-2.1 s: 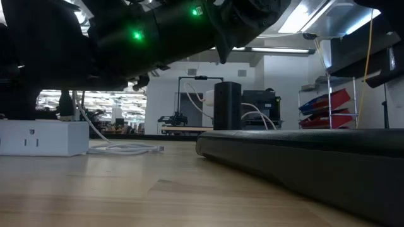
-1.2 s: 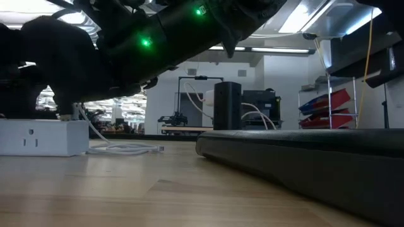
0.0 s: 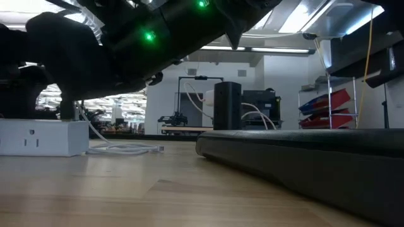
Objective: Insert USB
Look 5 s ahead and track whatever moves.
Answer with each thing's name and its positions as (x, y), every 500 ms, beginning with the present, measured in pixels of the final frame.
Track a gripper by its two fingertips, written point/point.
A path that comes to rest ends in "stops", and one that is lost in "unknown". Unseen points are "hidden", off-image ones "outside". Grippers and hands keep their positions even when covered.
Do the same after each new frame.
white power strip: (42, 138) (42, 138) (44, 137) (39, 136) (31, 137) (28, 137) (28, 137) (24, 138) stops
black USB cable: (59, 57) (49, 47) (58, 41) (80, 57) (69, 32) (68, 25) (69, 28) (30, 43) (72, 35) (57, 40) (30, 50)
coiled white USB cable: (117, 143) (117, 143) (117, 143) (110, 142) (99, 142) (97, 142) (97, 142) (90, 143) stops
robot's left gripper: (27, 140)/outside (28, 140)/outside (36, 138)/(5, 151) (57, 117)/(11, 137) (45, 101)/outside (54, 67)/outside (67, 34)/(31, 12) (57, 39)/(12, 11) (55, 41)/(9, 14) (55, 40)/(8, 13) (64, 1)/outside
robot's right gripper: (70, 101)/(70, 101) (79, 115)/(79, 115) (79, 111)/(98, 107) (85, 79)/(112, 76) (113, 11)/(137, 15) (91, 5)/(120, 19) outside outside (213, 80)/(220, 77) outside outside

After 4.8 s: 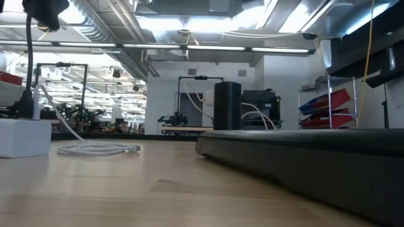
black USB cable: (30, 50) (30, 50) (30, 50) (33, 47) (37, 40) (47, 29) (47, 27) (33, 44) (28, 52) stops
robot's left gripper: (56, 29)/outside outside outside outside outside outside outside outside outside outside outside

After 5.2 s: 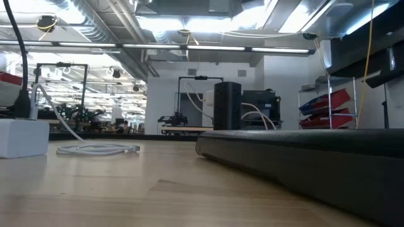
white power strip: (20, 139) (20, 139) (20, 139) (5, 137) (5, 138) (9, 137) (18, 134) (22, 118) (27, 108) (35, 108) (39, 124)
black USB cable: (24, 54) (25, 54) (28, 54) (3, 22) (3, 20) (17, 29) (41, 45) (47, 45) (61, 40) (87, 42) (98, 59)
coiled white USB cable: (88, 143) (88, 143) (75, 144) (57, 146) (60, 146) (65, 146) (73, 146) (71, 143) (64, 143) (60, 146) (70, 144)
robot's left gripper: outside outside outside outside outside outside outside outside outside outside (203, 19)/(203, 19)

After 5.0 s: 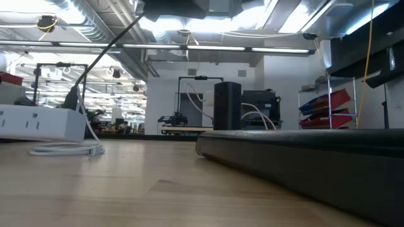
white power strip: (39, 124) (40, 106) (28, 116) (16, 126) (10, 136) stops
black USB cable: (98, 59) (98, 50) (63, 53) (28, 55) (3, 98) hidden (45, 60) (50, 58) stops
coiled white USB cable: (70, 144) (70, 144) (67, 144) (63, 144) (59, 143) (55, 143) stops
robot's left gripper: (203, 19)/(203, 19) (201, 22)/(201, 22) (192, 2)/(192, 2) outside (95, 13)/(94, 13) (110, 25)/(90, 17) outside outside outside (95, 7)/outside (97, 7)/outside
robot's right gripper: outside outside outside outside (130, 14)/(140, 49) (162, 14)/(170, 42) outside/(188, 21) outside outside outside outside

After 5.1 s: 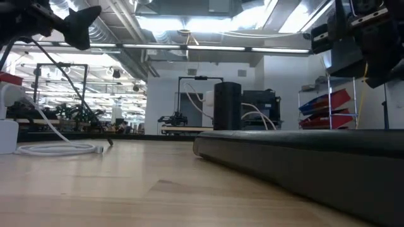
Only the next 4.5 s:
black USB cable: (50, 58) (50, 61) (50, 75) (48, 105) (45, 118) stops
robot's left gripper: (100, 10)/outside (109, 37)/(87, 18) (109, 45)/(87, 26) (101, 81)/(77, 70) stops
robot's right gripper: outside (342, 5)/(315, 22) outside/(339, 5) outside/(344, 13) outside/(373, 27) outside/(367, 36) stops

